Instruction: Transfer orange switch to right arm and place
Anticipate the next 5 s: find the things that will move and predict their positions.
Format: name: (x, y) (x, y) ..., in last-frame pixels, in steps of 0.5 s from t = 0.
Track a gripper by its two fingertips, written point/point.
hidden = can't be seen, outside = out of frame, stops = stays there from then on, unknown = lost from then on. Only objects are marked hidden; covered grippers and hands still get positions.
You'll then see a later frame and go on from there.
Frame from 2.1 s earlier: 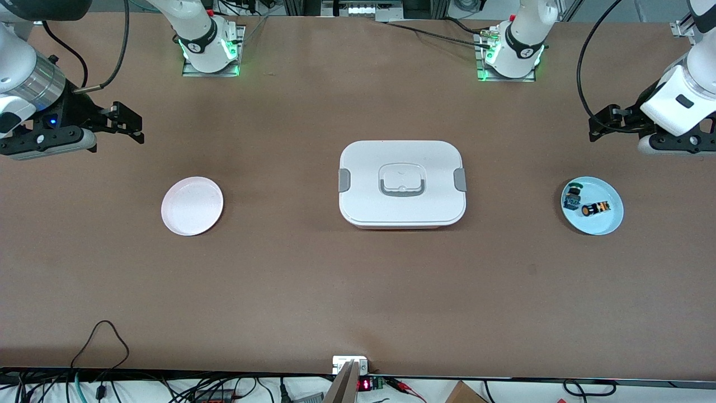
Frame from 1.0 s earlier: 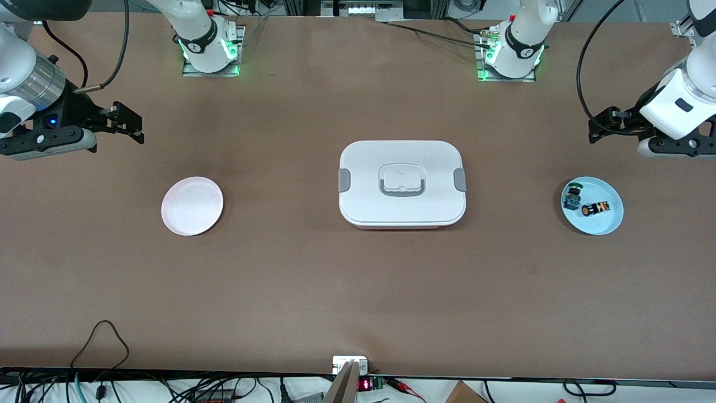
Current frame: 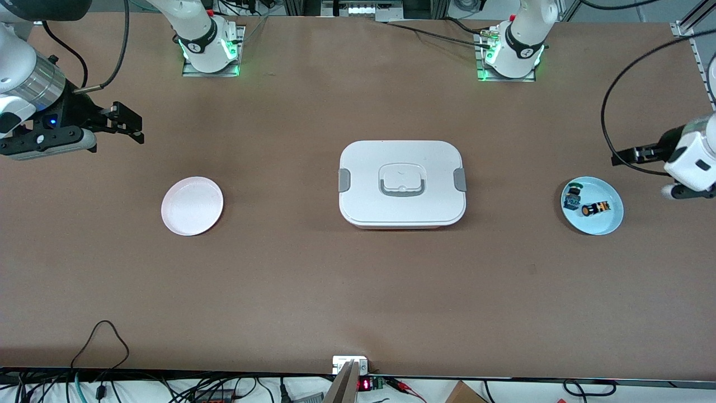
orange and black switch: (595, 208) (595, 208) (595, 208) (595, 208) (594, 208) (593, 207) (596, 211) (609, 219) (593, 214) (558, 200) (500, 179)
robot's left gripper: (615, 163)/(655, 158) (616, 192)/(650, 186) (601, 205)/(631, 200) (596, 210)/(624, 206) (588, 213)/(614, 209) (582, 208)/(607, 204) (584, 209)/(605, 207) (605, 220)/(629, 223) (594, 225)/(617, 232) (555, 191)/(565, 208) (501, 165)/(499, 190)

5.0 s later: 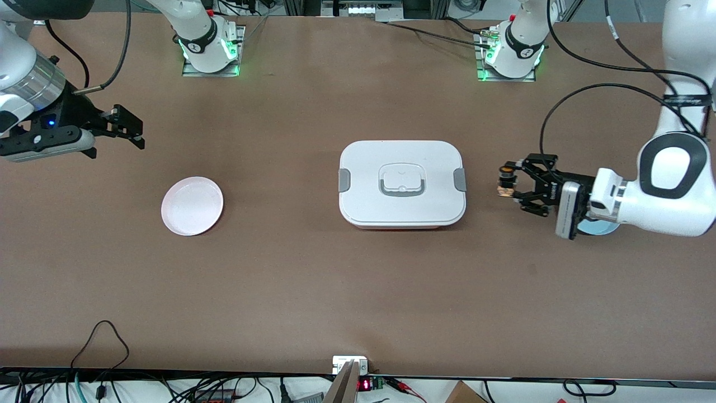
orange and black switch: (507, 180) (432, 170) (392, 165) (358, 161) (355, 161) (351, 161) stops
robot's left gripper: (506, 166)/(505, 191) (433, 153)/(422, 180) (390, 150)/(382, 180) (357, 145)/(351, 177) (351, 146)/(346, 177) (350, 146)/(345, 176) (350, 145)/(345, 176) (350, 145)/(345, 176) (350, 145)/(345, 176) (350, 146)/(345, 176) (354, 141)/(347, 181)
robot's right gripper: (97, 155)/(141, 147) (129, 144)/(169, 133) (199, 140)/(219, 123) (255, 145)/(256, 127) (306, 150)/(299, 132) (331, 154)/(327, 138) (351, 157)/(350, 143) (356, 161)/(355, 150) (358, 160)/(358, 155) stops

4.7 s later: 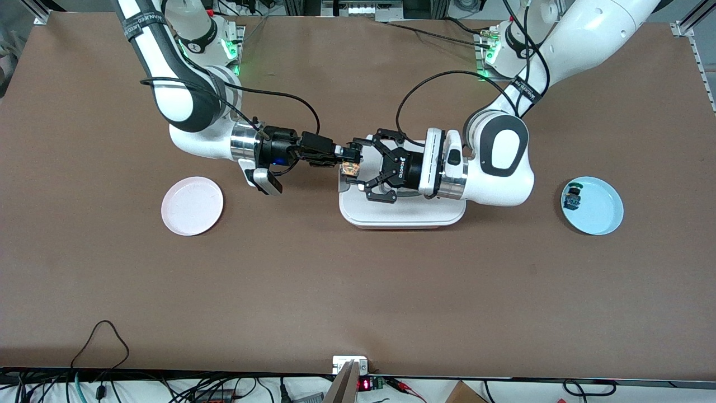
orange and black switch: (350, 161) (340, 164) (277, 168) (237, 154) (199, 146) (155, 140) (125, 145) (131, 153) (158, 170) (183, 186) (201, 202)
robot's left gripper: (352, 143)/(346, 178) (355, 141)/(348, 182) (363, 136)/(355, 177) (407, 123)/(393, 163) (448, 109)/(438, 147) (487, 120)/(497, 154) (546, 132)/(576, 160) (579, 148)/(625, 154) (594, 132)/(640, 135) stops
robot's right gripper: (358, 161)/(358, 156) (351, 164)/(350, 159) (287, 167)/(284, 161) (238, 153)/(234, 147) (212, 145)/(210, 138) (158, 141)/(164, 135) (123, 141)/(136, 140) (126, 147)/(140, 147) (145, 165)/(158, 165) (181, 186)/(192, 186) (196, 204)/(207, 204)

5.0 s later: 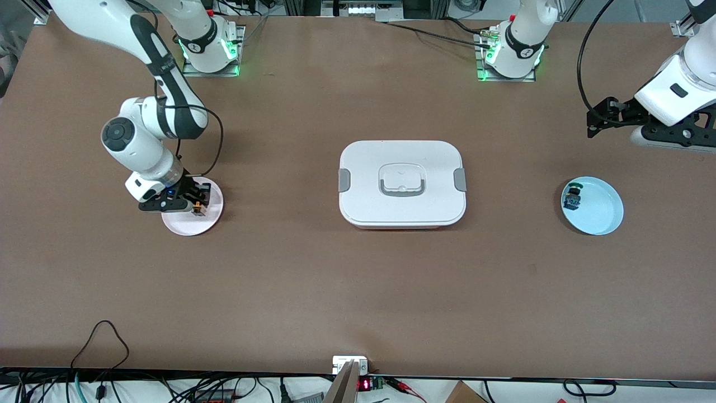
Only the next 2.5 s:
robot's right gripper: (195, 203)/(206, 203) (199, 209)/(209, 208) (183, 204)/(205, 203) (132, 161)/(169, 157) (108, 141)/(149, 136) (102, 145)/(143, 139)

